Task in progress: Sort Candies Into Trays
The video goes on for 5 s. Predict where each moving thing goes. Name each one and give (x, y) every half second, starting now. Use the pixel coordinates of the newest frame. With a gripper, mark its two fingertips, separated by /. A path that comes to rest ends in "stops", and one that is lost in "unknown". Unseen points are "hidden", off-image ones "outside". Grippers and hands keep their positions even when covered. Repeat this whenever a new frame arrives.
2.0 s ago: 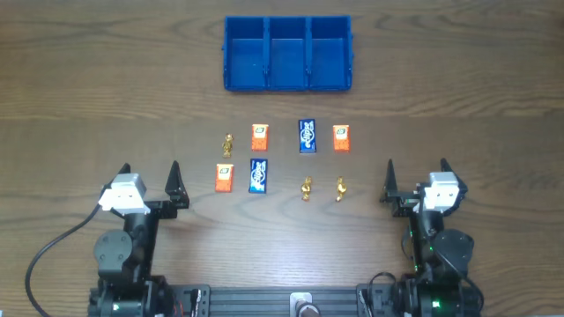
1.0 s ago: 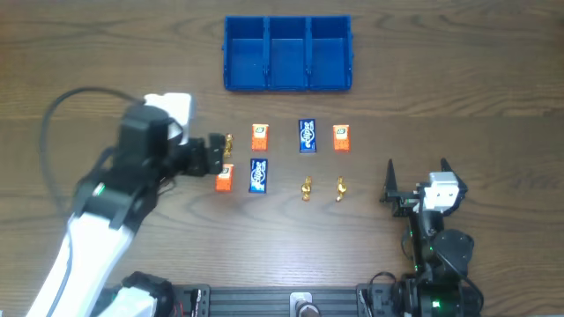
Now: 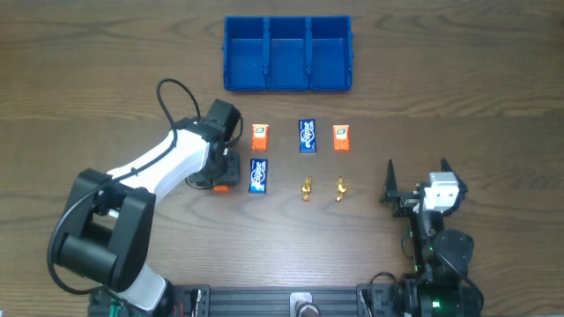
orange Tic Tac box: (222, 178) hidden hidden hidden (248, 65) stops
orange Tic Tac box: (259, 137) (259, 137) hidden hidden hidden hidden hidden (248, 66) stops
robot's left gripper: (223, 173)/(237, 174) (228, 77)/(244, 75) (247, 35)/(261, 35) (246, 53)/(281, 53) (257, 137)/(284, 136) (264, 123)/(276, 123) (240, 28)/(253, 26) (237, 37)/(264, 35) (348, 105)/(377, 108) (342, 136)/(364, 137) (343, 137)/(356, 137)

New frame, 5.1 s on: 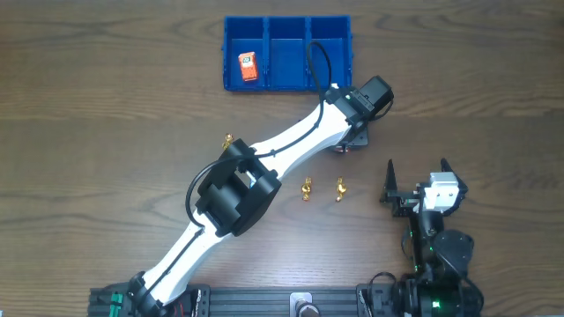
orange Tic Tac box: (341, 137) (308, 112) (274, 87) (248, 67) stops
robot's left gripper: (343, 137)/(356, 137) (273, 2)/outside (247, 42)/(261, 41) (237, 41)/(263, 39) (153, 9)/(204, 9) (132, 152)/(179, 154) (136, 159)/(181, 159) stops
robot's right gripper: (393, 158)/(442, 158) (393, 158)/(442, 158) (393, 158)/(442, 158) (393, 158)/(442, 158) (393, 158)/(442, 158) (393, 158)/(442, 158) (393, 158)/(442, 158) (381, 147)/(426, 144) (251, 133)/(293, 126) (242, 172)/(281, 174) (252, 170)/(265, 171)

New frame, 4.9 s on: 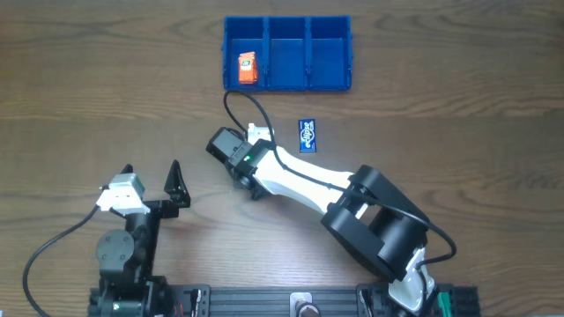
blue Eclipse pack: (307, 136) (307, 136) (307, 136) (307, 136) hidden hidden hidden hidden (295, 60) stops
robot's right gripper: (252, 170)/(265, 171) (275, 34)/(291, 34) (279, 41)/(296, 40) (289, 73)/(329, 72) (294, 139)/(320, 138) (295, 133)/(309, 132) (284, 39)/(298, 39) (277, 44)/(302, 44) (208, 111)/(235, 106) (222, 141)/(239, 138) (225, 143)/(231, 142)

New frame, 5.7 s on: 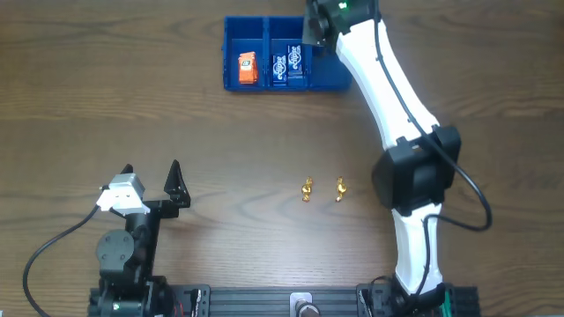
gold wrapped candy: (307, 188) (307, 188) (307, 188) hidden hidden hidden hidden hidden (326, 68) stops
robot's right gripper: (328, 26)/(334, 27) (308, 41)/(338, 41) (291, 175)/(320, 173) (291, 187)/(314, 187) (300, 185)/(310, 185) (311, 117)/(317, 118) (321, 46)/(341, 48) (340, 172)/(362, 174) (329, 183)/(348, 185) (335, 181)/(342, 181) (337, 183)/(342, 184)

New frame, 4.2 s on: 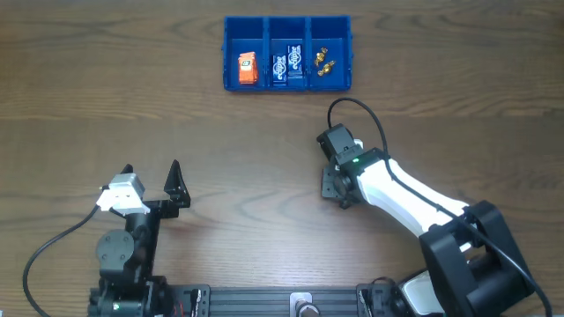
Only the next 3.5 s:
gold wrapped candy: hidden (339, 191) (340, 193) hidden hidden (339, 77) stops
robot's right gripper: (330, 182)/(346, 184) (336, 181)/(341, 181) (337, 171)/(343, 171) (338, 33)/(345, 34) (334, 33)/(363, 32) (393, 127)/(443, 133) (392, 156)/(439, 156) (388, 160)/(437, 157)

